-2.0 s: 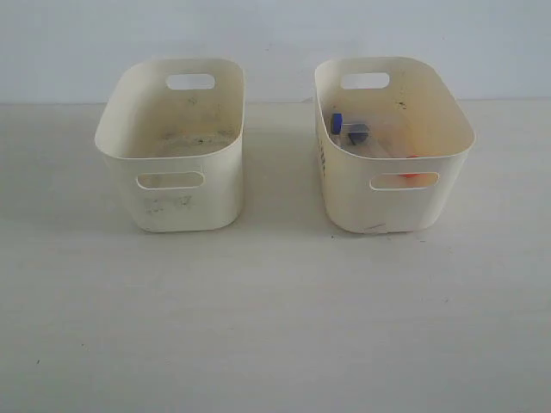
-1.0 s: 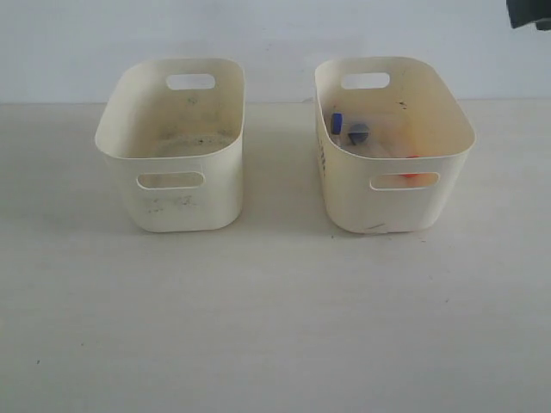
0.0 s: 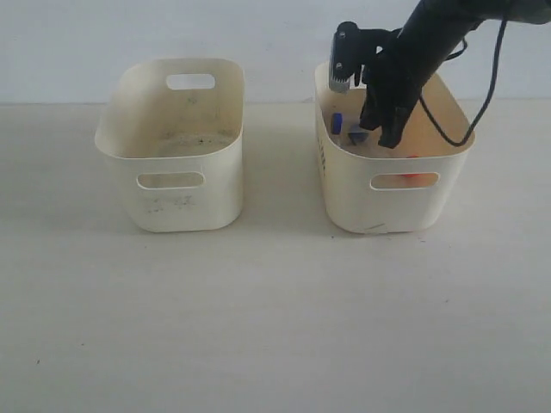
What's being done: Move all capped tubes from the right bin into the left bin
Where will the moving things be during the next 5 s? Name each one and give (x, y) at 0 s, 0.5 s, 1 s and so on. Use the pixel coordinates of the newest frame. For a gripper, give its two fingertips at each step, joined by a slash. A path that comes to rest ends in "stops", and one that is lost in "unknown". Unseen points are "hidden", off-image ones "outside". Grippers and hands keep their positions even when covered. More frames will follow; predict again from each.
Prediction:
clear tube with blue cap: (362, 124) (362, 124) (362, 124) (362, 124) (361, 125) (360, 127) (363, 120) (370, 101) (386, 51) (269, 32) (185, 60)
robot's right gripper: (346, 134)/(347, 128) (342, 139)/(341, 122) (343, 149)/(342, 117) (357, 144)/(355, 113) (356, 157)/(350, 127) (352, 151)/(347, 120) (350, 147)/(346, 126) (357, 127)/(358, 107) (363, 66)/(379, 52) (224, 30)/(248, 28) (137, 79)/(164, 78)

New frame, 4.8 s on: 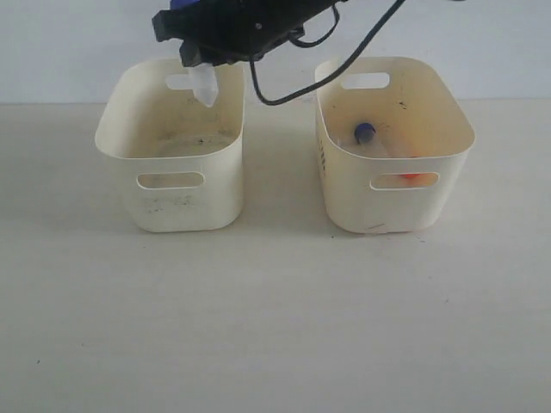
clear tube with blue cap: (195, 51) (170, 74) (173, 179) stops
robot's right gripper: (162, 67)/(188, 66) (136, 95)/(163, 94) (143, 102)/(184, 100) (312, 33)/(348, 35) (334, 105)/(351, 106) (336, 135)/(353, 135) (345, 134)/(362, 133) (345, 138)/(362, 138) (338, 137)/(371, 136) (342, 156)/(374, 153) (342, 158)/(374, 154)

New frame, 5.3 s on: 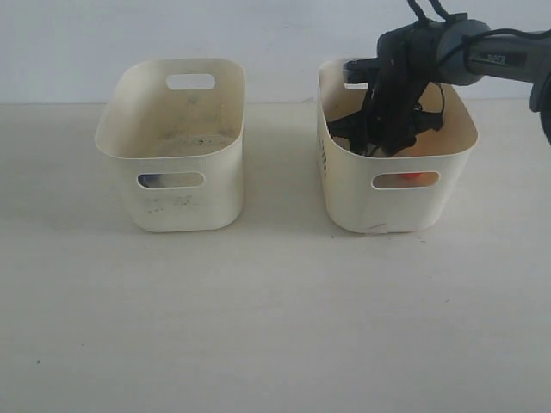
clear tube with blue cap: (375, 147) (376, 138) (388, 94) (345, 50) (224, 58) (202, 109) (180, 160) (176, 170) stops
robot's right gripper: (343, 166)/(375, 161) (349, 168)/(369, 165) (371, 107)/(395, 103) (325, 62)/(349, 60) (168, 82)/(194, 78) (144, 106)/(184, 102) (204, 46)/(204, 46) (331, 87)/(331, 87) (353, 124)/(353, 124) (355, 120)/(355, 120) (350, 131)/(350, 131)

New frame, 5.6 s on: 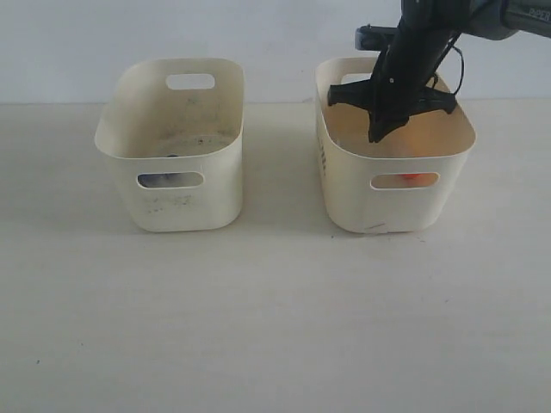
clear tube with orange cap: (404, 155) (404, 155) (404, 155) (404, 155) (404, 155) (404, 155) (404, 155) (404, 155) (396, 154) (382, 151) (377, 150)
robot's right gripper: (355, 146)/(355, 146) (360, 144)/(360, 144) (337, 144)/(385, 143) (343, 146)/(389, 143) (345, 161)/(391, 156) (336, 165)/(402, 157) (337, 171)/(402, 163) (338, 173)/(403, 163) (340, 177)/(403, 163) (333, 183)/(394, 170) (329, 172)/(391, 165)

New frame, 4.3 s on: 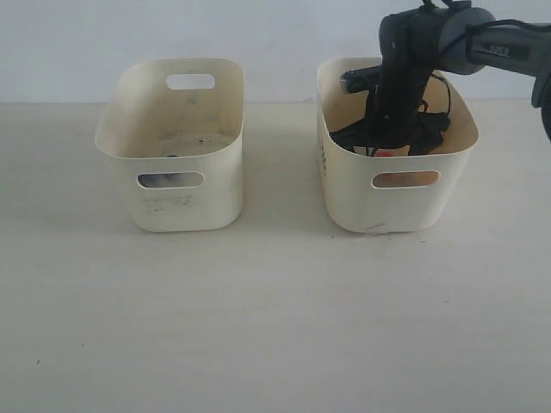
clear tube with orange cap: (385, 151) (377, 151) (377, 150) (377, 150) (387, 98) (320, 83) (253, 68) (185, 84) hidden hidden hidden
robot's right gripper: (333, 184)/(395, 170) (329, 173)/(392, 166) (343, 169)/(370, 167) (344, 170)/(371, 168) (351, 114)/(379, 112) (364, 48)/(396, 46) (226, 22)/(260, 24) (140, 99)/(175, 101) (183, 112)/(184, 112) (249, 49)/(249, 49) (321, 85)/(321, 85)

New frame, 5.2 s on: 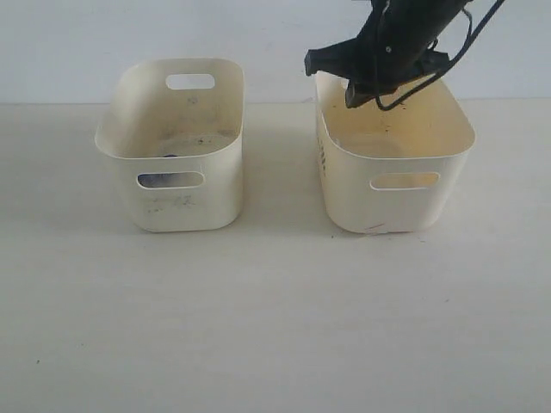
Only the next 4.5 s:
robot's right gripper: (330, 108)/(330, 108) (349, 136)/(349, 136) (342, 120)/(342, 120) (356, 131)/(356, 131) (344, 137)/(364, 137) (323, 150)/(369, 153) (309, 154)/(360, 152) (310, 170)/(360, 168) (339, 182)/(339, 182) (306, 151)/(353, 152)

